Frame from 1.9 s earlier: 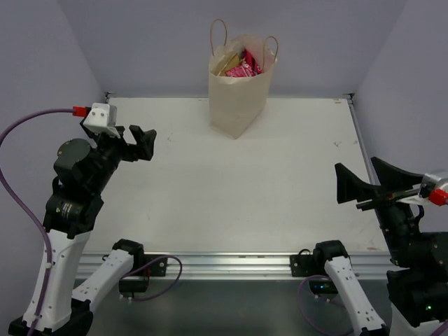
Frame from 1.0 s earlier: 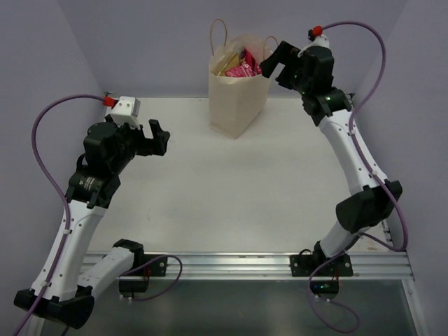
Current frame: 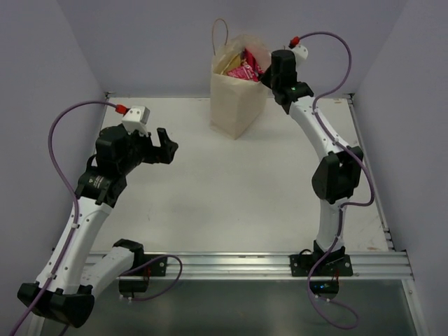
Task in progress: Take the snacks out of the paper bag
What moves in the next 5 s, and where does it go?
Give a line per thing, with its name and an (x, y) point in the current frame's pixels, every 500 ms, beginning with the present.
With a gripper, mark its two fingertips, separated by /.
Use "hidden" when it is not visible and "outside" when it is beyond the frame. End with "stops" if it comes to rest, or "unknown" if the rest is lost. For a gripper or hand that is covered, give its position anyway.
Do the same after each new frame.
paper bag: (240, 86) (253, 110) (267, 136) (284, 149) (281, 155) (278, 156) (278, 155) stops
flat pink snack packet: (242, 75) (255, 101) (269, 131) (285, 149) (272, 160) (267, 163) (266, 161) (248, 149) (172, 118) (175, 140) (177, 155)
crumpled pink snack packet: hidden hidden (261, 124) (264, 142) (256, 146) hidden hidden hidden (256, 146) stops
green snack packet: hidden hidden hidden (298, 162) hidden hidden hidden (276, 164) stops
purple snack packet: hidden hidden (262, 118) (263, 137) (260, 142) (261, 141) (262, 141) (260, 141) stops
brown chip bag: hidden hidden (291, 134) (298, 134) (290, 139) (285, 140) (286, 140) (287, 140) (289, 142) stops
red and silver chip bag: (252, 64) (264, 87) (274, 113) (273, 128) (262, 131) stops
yellow chip bag: (232, 69) (242, 95) (249, 129) (271, 161) (264, 175) (259, 177) (258, 176) (258, 174) (259, 170) stops
robot's left gripper: (152, 141)/(177, 145) (151, 138)/(176, 142) (164, 141)/(186, 147) (177, 134)/(197, 140) (228, 148)/(247, 160) (244, 153)/(264, 160) (256, 157)/(267, 161) (254, 147)/(254, 147) (161, 117)/(161, 117) (156, 153)/(169, 148) (201, 123)/(222, 133)
robot's right gripper: (267, 75)/(267, 75) (289, 103)/(289, 103) (304, 124)/(304, 124) (302, 112)/(302, 112) (286, 125)/(286, 125) (285, 125)/(285, 125) (283, 125)/(283, 125) (286, 125)/(286, 125) stops

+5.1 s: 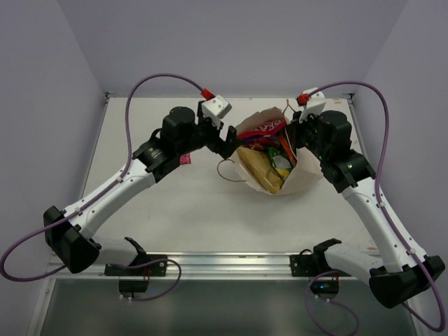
crumpled pink snack packet: (257, 146) hidden hidden hidden (227, 138) (177, 134) (176, 192) (180, 191) stops
green snack packet: (279, 162) (278, 163) (276, 164) (276, 165) (278, 167) (279, 167) (279, 167) (279, 167) (279, 167) (280, 168) (267, 160)
brown chip bag: (290, 143) (289, 144) (288, 145) (289, 146) (290, 147) (290, 147) (290, 147) (290, 147) (290, 148) (290, 148) (293, 151)
robot's left gripper: (224, 124)/(242, 141) (258, 135)/(269, 152) (263, 142)/(264, 143) (256, 147)/(256, 147) (234, 129)/(234, 129) (176, 128)/(176, 128) (168, 175)/(188, 172) (224, 136)/(245, 142) (258, 159)/(273, 165) (270, 165)/(280, 165) (265, 159)/(265, 159)

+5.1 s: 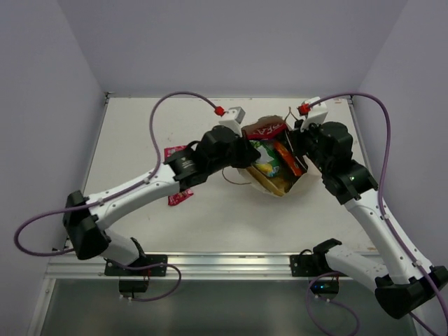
green snack packet: (265, 158) (163, 122) (147, 156) (149, 169) stops
purple snack packet: hidden (256, 142) (256, 142) (256, 143) (258, 146) hidden hidden hidden hidden hidden (231, 121)
orange snack packet: (287, 158) (288, 158) (288, 158) (286, 159) (281, 163) (278, 170) stops
robot's left gripper: (259, 153)/(259, 153) (157, 120)/(157, 120) (132, 159)/(146, 147) (185, 128)/(203, 127) (255, 142)/(267, 160) (254, 142)/(262, 160) (253, 144)/(259, 157) (260, 149)/(262, 156) (260, 150)/(262, 156) (256, 152)/(256, 152) (213, 107)/(213, 107)

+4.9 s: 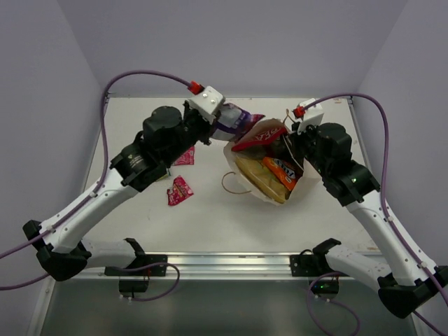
purple snack packet: (235, 123) (198, 109) (206, 157) (198, 158) stops
orange snack packet: (280, 172) (280, 172) (280, 172) (280, 172) (277, 174) hidden hidden (270, 148) (188, 89) hidden hidden
brown chip bag: (288, 158) (288, 158) (288, 158) (288, 158) (286, 158) hidden hidden (287, 167) (290, 163) stops
robot's left gripper: (220, 112)/(220, 112) (190, 112)/(190, 112) (192, 142)/(210, 146) (236, 128)/(254, 150) (269, 154)/(272, 180) (274, 163)/(273, 186) (277, 173)/(277, 173) (256, 147)/(256, 147) (169, 105)/(169, 105) (155, 128)/(167, 130) (192, 113)/(218, 127)

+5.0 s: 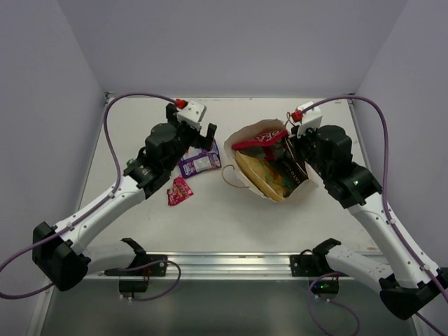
brown chip bag: (290, 163) (289, 164) (286, 164) (284, 164) (283, 163) (277, 165) (230, 139) (167, 105) (184, 110) (201, 119) (214, 120)
robot's left gripper: (189, 113)/(214, 126) (248, 153)/(257, 181) (271, 156)/(281, 181) (271, 158)/(291, 160) (284, 156)/(287, 156) (268, 149)/(268, 149) (207, 97)/(207, 97) (163, 71)/(163, 71) (211, 86)/(211, 86) (180, 129)/(182, 128) (190, 122)/(202, 119)

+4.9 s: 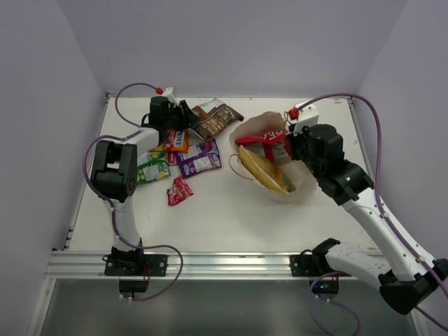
paper bag: (274, 158) (270, 160) (270, 164) (270, 169) (270, 169) (274, 159) stops
red and silver chip bag: (266, 145) (264, 148) (268, 150) (269, 150) (269, 150) (249, 130) (180, 109) (168, 103) (150, 118) (147, 125) (142, 127)
yellow chip bag: (266, 170) (263, 175) (263, 183) (260, 186) (260, 186) (264, 174) (265, 172) (265, 171) (265, 171) (265, 170) (265, 177)
robot's left gripper: (191, 122)/(199, 120) (186, 98)/(208, 105) (250, 138)/(262, 163) (260, 140)/(268, 162) (262, 146)/(262, 146) (250, 110)/(250, 110) (160, 70)/(160, 70) (158, 83)/(158, 83) (128, 131)/(128, 131) (113, 138)/(129, 126) (166, 105)/(190, 111)
robot's right gripper: (290, 136)/(290, 136) (290, 136)/(290, 136) (287, 138)/(287, 138) (284, 140)/(284, 140) (284, 139)/(284, 139) (283, 137)/(283, 137) (284, 137)/(284, 137) (284, 139)/(284, 139) (282, 140)/(282, 140) (285, 138)/(285, 138) (292, 130)/(292, 130)

